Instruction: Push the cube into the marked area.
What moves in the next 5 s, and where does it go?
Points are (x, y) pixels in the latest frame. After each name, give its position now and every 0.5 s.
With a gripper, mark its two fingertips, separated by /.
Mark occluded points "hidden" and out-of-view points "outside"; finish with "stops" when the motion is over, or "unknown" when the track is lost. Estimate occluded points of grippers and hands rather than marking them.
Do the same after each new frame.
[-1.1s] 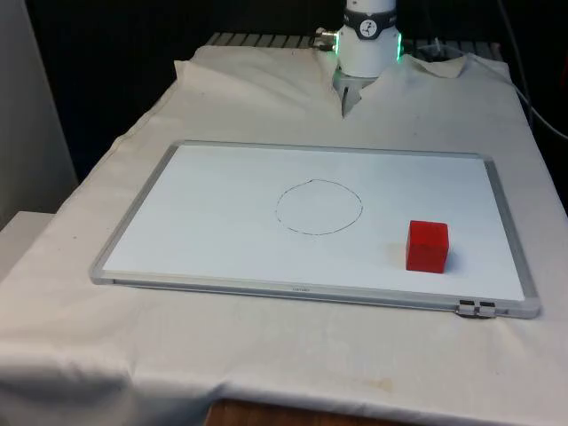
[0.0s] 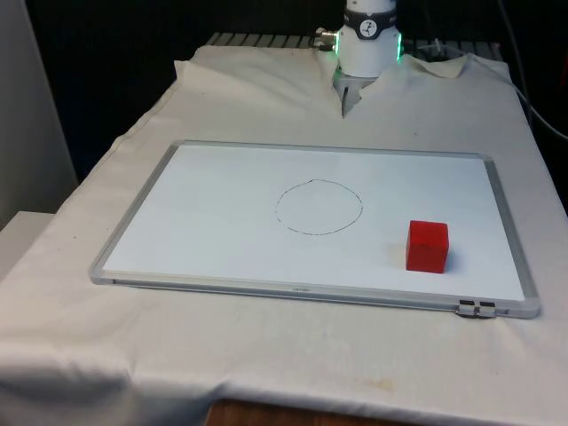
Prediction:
black gripper: outside (430, 16)/(436, 17) (459, 41)/(465, 42) (489, 80)/(495, 81) (507, 126)/(515, 127) (514, 178)/(522, 179) (505, 226)/(512, 227) (474, 248)/(480, 249) (451, 259)/(457, 260) (427, 270)/(433, 271) (433, 259)/(439, 260)

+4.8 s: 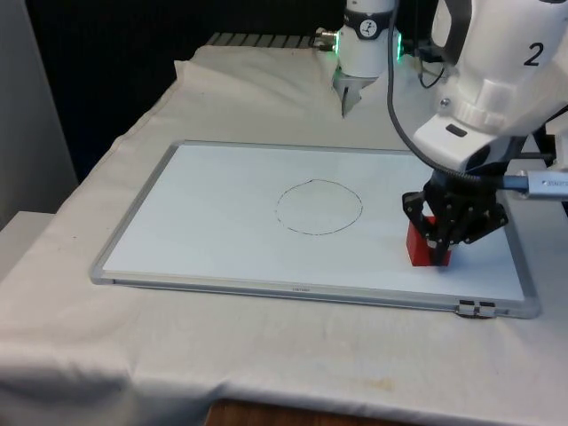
red cube: (429, 241) (427, 231) (424, 221) (419, 212) (409, 202) (396, 194) (369, 191) (338, 191) (324, 191) stops
black gripper: (432, 263)/(438, 264) (435, 252)/(441, 253) (439, 239)/(444, 240) (440, 226)/(445, 227) (431, 215)/(437, 216) (418, 202)/(423, 203) (389, 196)/(393, 197) (357, 193)/(361, 194) (349, 183)/(354, 184) (359, 170)/(365, 171) (376, 166)/(382, 167)

